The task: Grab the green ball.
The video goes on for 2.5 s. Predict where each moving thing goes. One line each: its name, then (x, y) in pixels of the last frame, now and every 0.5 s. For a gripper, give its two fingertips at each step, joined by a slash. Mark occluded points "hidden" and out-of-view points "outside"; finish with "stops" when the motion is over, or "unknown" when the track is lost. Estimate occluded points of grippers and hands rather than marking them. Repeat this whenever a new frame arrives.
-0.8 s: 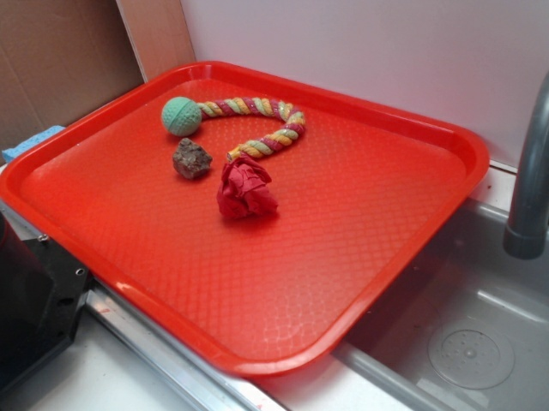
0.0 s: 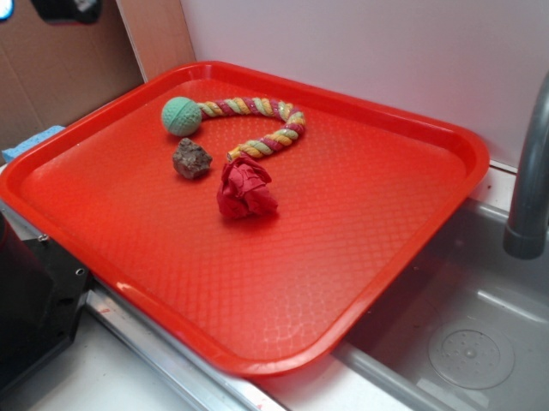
robot's right gripper: (3, 16)/(74, 17) (58, 48)/(133, 32) (101, 78)/(167, 60) (145, 115)/(203, 99) (161, 130)/(208, 116) (168, 126)/(201, 120)

